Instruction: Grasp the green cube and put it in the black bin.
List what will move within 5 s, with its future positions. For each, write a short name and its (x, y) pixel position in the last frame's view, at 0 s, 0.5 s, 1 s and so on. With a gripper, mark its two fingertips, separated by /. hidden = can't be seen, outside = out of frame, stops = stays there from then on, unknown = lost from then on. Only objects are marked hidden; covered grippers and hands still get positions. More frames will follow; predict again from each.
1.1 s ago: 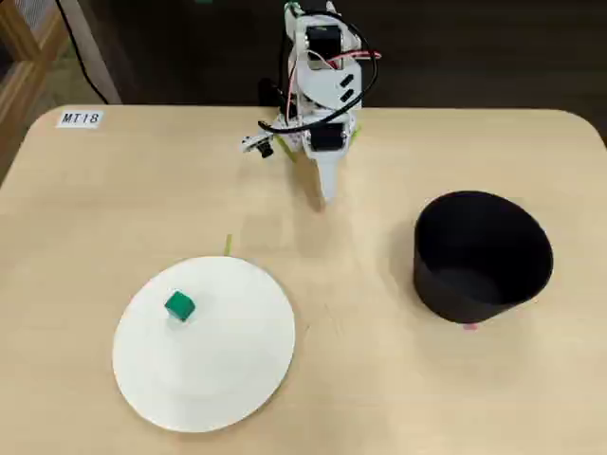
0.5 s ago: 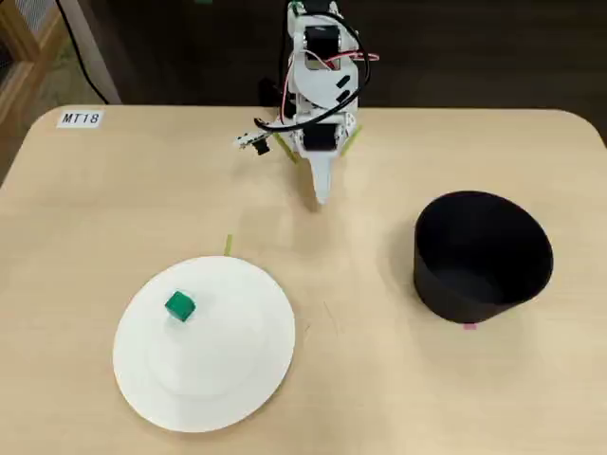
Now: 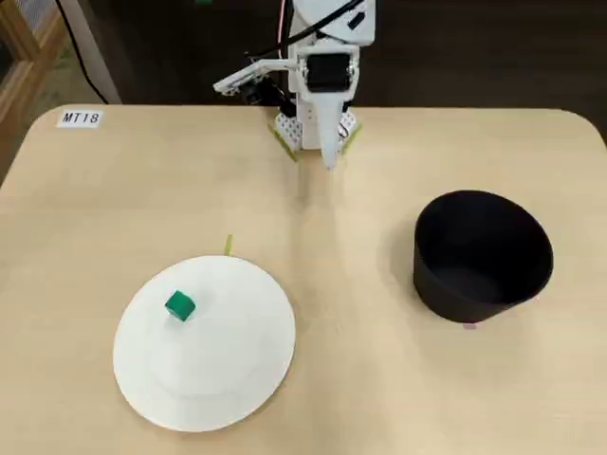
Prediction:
green cube: (180, 306) (180, 306) (180, 306) (180, 306) (180, 306) (180, 306) (180, 306) (181, 306) (283, 264) (453, 195) (505, 192)
white robot gripper: (330, 168)/(328, 162) (284, 238)/(285, 233) (230, 251)/(235, 247) (188, 277)/(194, 272) (167, 300)/(183, 286) (157, 318)/(189, 293) (161, 325)/(193, 296) (169, 322)/(193, 298) (284, 274)/(287, 258) (472, 200)/(447, 189) (523, 198)/(496, 187)

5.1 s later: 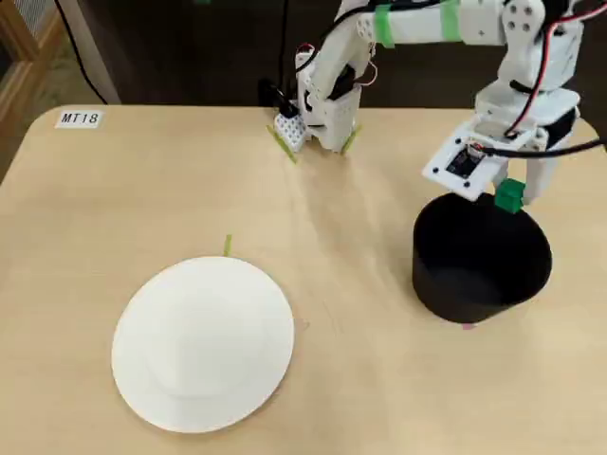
green cube: (509, 195) (506, 223) (479, 229) (476, 237) (472, 244) (469, 251) stops
white robot gripper: (526, 201)/(500, 190) (523, 228)/(496, 215) (495, 235)/(471, 223) (440, 218)/(424, 208) (385, 202)/(376, 194) (330, 185)/(328, 179) (326, 201)/(325, 195) (325, 207)/(324, 201) stops

